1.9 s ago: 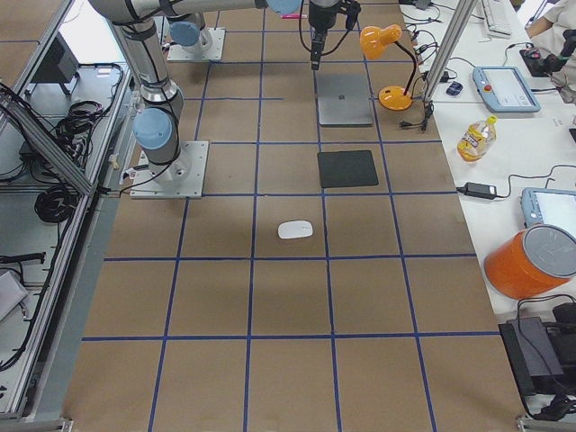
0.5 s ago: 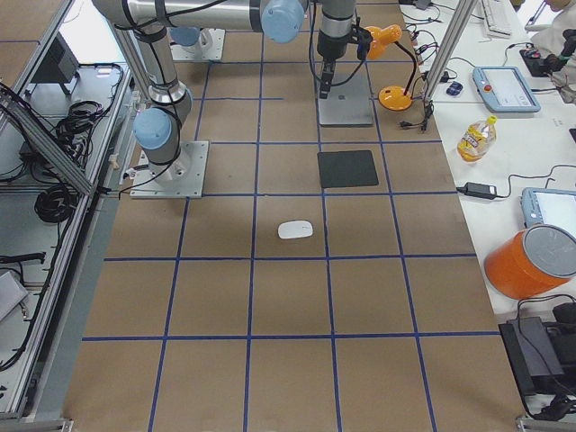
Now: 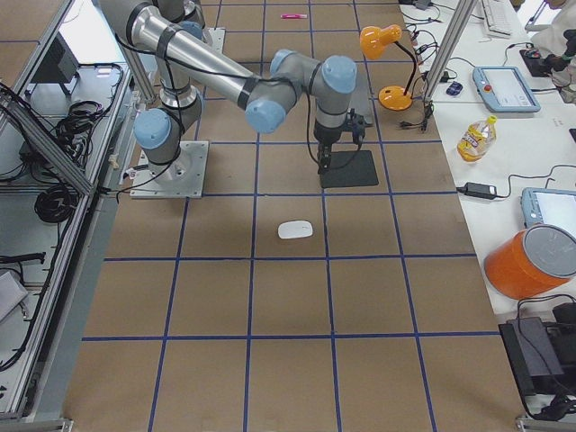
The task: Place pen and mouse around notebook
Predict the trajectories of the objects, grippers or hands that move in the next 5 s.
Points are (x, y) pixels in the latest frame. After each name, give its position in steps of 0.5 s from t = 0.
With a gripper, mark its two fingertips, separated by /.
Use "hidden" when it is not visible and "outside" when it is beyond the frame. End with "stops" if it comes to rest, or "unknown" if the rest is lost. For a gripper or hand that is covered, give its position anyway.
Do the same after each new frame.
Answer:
white computer mouse: (295, 229) (295, 229) (295, 229) (297, 227) (305, 221) (325, 192) (345, 166) stops
robot's left gripper: outside outside outside outside outside/(287, 5) (290, 2)/(292, 11) (292, 9)/(294, 17) (292, 14)/(293, 22) (292, 17)/(293, 21) (292, 15)/(293, 17) (292, 10)/(293, 12)
robot's right gripper: (321, 155)/(321, 178) (299, 210)/(300, 233) (292, 222)/(295, 245) (292, 225)/(293, 242) (296, 223)/(298, 238) (326, 187)/(327, 201) (343, 161)/(345, 174) (345, 163)/(346, 176) (344, 162)/(345, 179) (344, 139)/(345, 159) (327, 87)/(324, 106)

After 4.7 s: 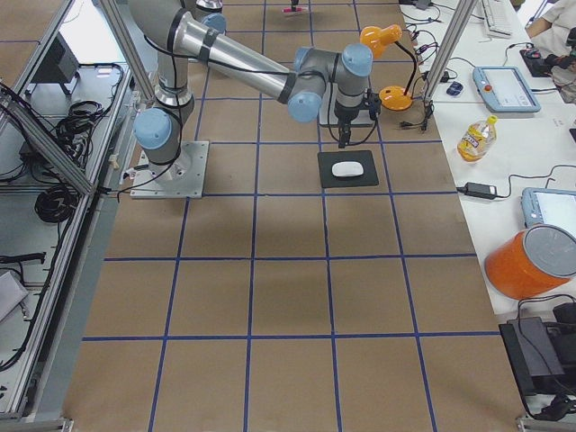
pink pen: (295, 10) (296, 12) (297, 16) (299, 35) (300, 52) (299, 67) (297, 83) (298, 90) (299, 94) stops
robot's left gripper: (292, 12)/(293, 13) (293, 9)/(294, 11) (300, 16)/(301, 18) (303, 34)/(305, 35) (300, 55)/(303, 56) (297, 75)/(301, 75) (295, 88)/(299, 88) (297, 93)/(301, 93) (297, 95)/(301, 95) (293, 87)/(311, 89) (307, 62)/(324, 66)
robot's right gripper: (338, 118)/(338, 139) (317, 68)/(312, 85) (307, 50)/(302, 66) (320, 47)/(317, 64) (318, 47)/(317, 65) (315, 50)/(315, 67) stops

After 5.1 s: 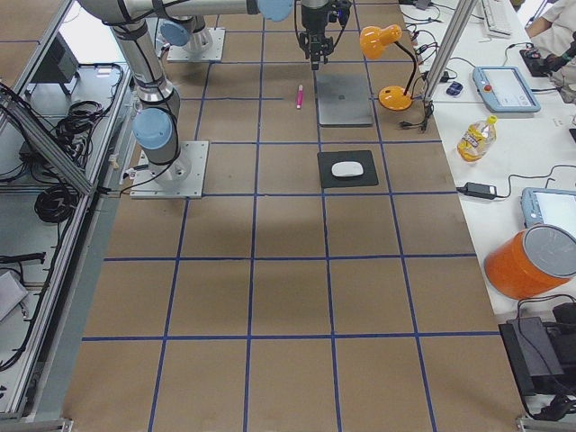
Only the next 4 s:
robot's left gripper: (310, 55)/(327, 59) (314, 31)/(325, 37) (311, 9)/(315, 18) outside outside stops

